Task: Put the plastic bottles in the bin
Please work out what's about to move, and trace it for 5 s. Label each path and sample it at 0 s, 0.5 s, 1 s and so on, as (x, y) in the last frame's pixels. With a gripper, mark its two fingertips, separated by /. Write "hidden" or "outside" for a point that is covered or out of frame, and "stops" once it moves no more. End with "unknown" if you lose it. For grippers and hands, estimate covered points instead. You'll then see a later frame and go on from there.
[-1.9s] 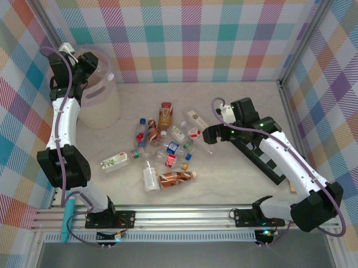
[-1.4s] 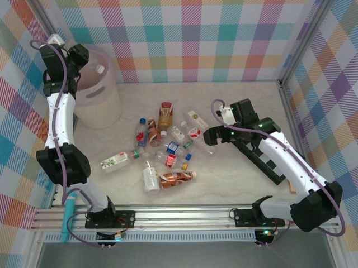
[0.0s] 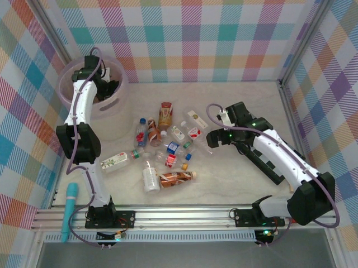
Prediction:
red-label water bottle with white cap: (198, 137) (198, 137) (198, 137) (201, 137) (203, 132) (200, 125) (194, 123) (191, 122) (187, 116) (142, 89) (100, 71)
square clear bottle with cream label: (198, 121) (198, 121) (199, 121) (201, 119) (204, 117) stops
left gripper: (115, 80)/(119, 87) (116, 74)/(120, 85) (113, 75)/(117, 89) (111, 83)/(116, 96) (129, 99)/(135, 110) (169, 114)/(174, 124) (188, 114)/(192, 124) (189, 113)/(193, 122) (185, 106)/(190, 115) (140, 76)/(147, 86) (97, 56)/(105, 65)
right gripper: (206, 135)/(210, 147) (200, 139)/(203, 151) (196, 140)/(199, 152) (197, 142)/(199, 152) (200, 141)/(202, 151) (199, 140)/(201, 150) (194, 141)/(197, 152) (191, 141)/(195, 151) (195, 134)/(199, 146) (201, 132)/(205, 144) (206, 132)/(209, 145)

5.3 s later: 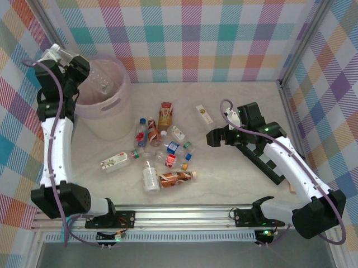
red-label water bottle with white cap: (87, 72) (94, 85) (101, 93) (104, 101) stops
square clear bottle with cream label: (205, 117) (205, 117) (205, 117) (205, 117) (205, 117) (205, 117) (205, 117) (204, 119) (196, 125) (189, 131) (183, 130)
left gripper: (82, 55)/(89, 65) (100, 74)/(106, 83) (110, 80)/(115, 90) (109, 75)/(114, 88) (107, 76)/(112, 90) (140, 110)/(144, 123) (161, 124)/(164, 136) (164, 119)/(168, 131) (169, 114)/(174, 124) (175, 108)/(180, 116) (180, 111)/(184, 120)
right gripper: (206, 133)/(210, 146) (206, 135)/(210, 147) (204, 135)/(207, 147) (204, 134)/(207, 146) (203, 129)/(207, 140) (197, 121)/(201, 132) (199, 122)/(202, 132) (199, 126)/(202, 135) (194, 134)/(197, 144) (189, 142)/(192, 152) (183, 144)/(186, 154)

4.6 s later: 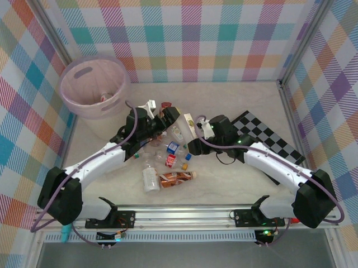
square clear bottle with cream label: (188, 132) (182, 130) (180, 130) (151, 106) (122, 83) (91, 67) (91, 78) (103, 88) (107, 91) (111, 93) (113, 93)
left gripper: (176, 107)/(181, 115) (181, 112)/(185, 121) (178, 112)/(183, 121) (147, 90)/(153, 98) (115, 67)/(122, 75) (81, 50)/(90, 58) (86, 59)/(93, 68) (109, 75)/(114, 84) (115, 77)/(119, 88) (114, 72)/(118, 85) (107, 70)/(112, 84)
right gripper: (188, 144)/(191, 154) (181, 143)/(185, 154) (176, 142)/(180, 154) (186, 140)/(189, 151) (196, 137)/(198, 149) (202, 136)/(204, 148) (202, 136)/(204, 149) (202, 137)/(204, 150) (203, 137)/(205, 150) (203, 140)/(205, 152) (197, 141)/(201, 153)

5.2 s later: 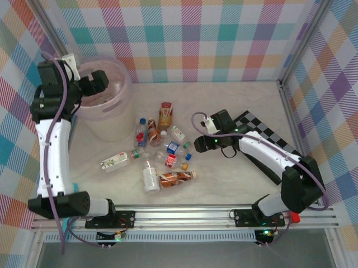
small clear bottle with green neck band: (180, 137) (180, 137) (180, 137) (189, 135) (201, 136) (192, 137) (185, 137) (185, 135) (151, 111) (117, 88) (98, 75)
left gripper: (103, 70)/(109, 85) (126, 101)/(130, 115) (149, 132)/(152, 145) (150, 128)/(154, 140) (158, 121)/(164, 130) (172, 120)/(177, 129) (182, 119)/(187, 128) (182, 116)/(186, 123) (146, 93)/(152, 101) (110, 71)/(117, 78) (90, 58)/(98, 66)
right gripper: (194, 141)/(198, 152) (188, 140)/(191, 151) (181, 139)/(185, 149) (187, 142)/(190, 151) (198, 143)/(201, 153) (189, 146)/(193, 155) (182, 148)/(186, 158) (182, 147)/(187, 158) (192, 145)/(196, 157) (201, 143)/(205, 155) (207, 142)/(210, 154)

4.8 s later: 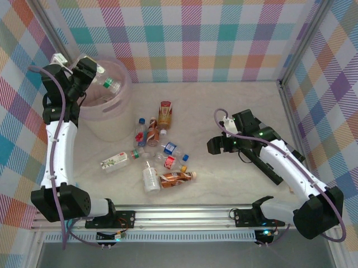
small clear bottle with green neck band: (97, 74) (99, 77) (107, 90) (109, 91) stops
floral-label bottle with green neck band: (120, 160) (120, 160) (120, 160) (120, 160) (120, 160) (120, 160) (120, 160) (124, 160) (130, 159) (134, 159) (139, 159)
red-label bottle with yellow cap: (169, 162) (169, 162) (169, 162) (169, 162) (169, 162) (169, 162) (169, 162) (169, 162) (171, 163) (177, 164) (183, 165)
left gripper: (88, 58)/(97, 65) (91, 59)/(99, 67) (114, 78)/(119, 87) (114, 74)/(119, 85) (104, 74)/(109, 89) (115, 116)/(119, 132) (120, 138)/(124, 152) (125, 145)/(130, 158) (130, 144)/(136, 155) (134, 152)/(143, 160) (138, 161)/(150, 164)
right gripper: (207, 142)/(210, 154) (206, 142)/(209, 155) (205, 142)/(209, 155) (205, 143)/(208, 155) (203, 141)/(207, 153) (202, 137)/(205, 149) stops

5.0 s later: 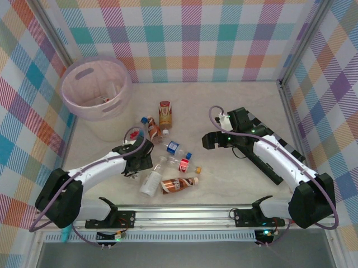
floral-label bottle with green neck band: (139, 159) (141, 159) (143, 140) (140, 106) (104, 73) (104, 77) (106, 88) (102, 93) (98, 97) stops
brown coffee bottle: (178, 185) (180, 189) stops
left gripper: (138, 161)/(150, 164) (138, 160)/(150, 162) (142, 145)/(154, 147) (140, 111)/(150, 113) (108, 66)/(115, 77) (108, 65)/(114, 75) (115, 77)/(121, 87) (113, 69)/(118, 83) (118, 81)/(121, 96) (148, 126)/(148, 141) (164, 170)/(164, 184)
right gripper: (202, 137)/(205, 149) (202, 138)/(205, 150) (202, 137)/(205, 150) (202, 137)/(205, 149) (203, 137)/(205, 149) (203, 138)/(206, 150) (204, 138)/(206, 150) (204, 139)/(207, 151) (203, 140)/(207, 152) (202, 143)/(206, 155) (194, 151)/(199, 162)

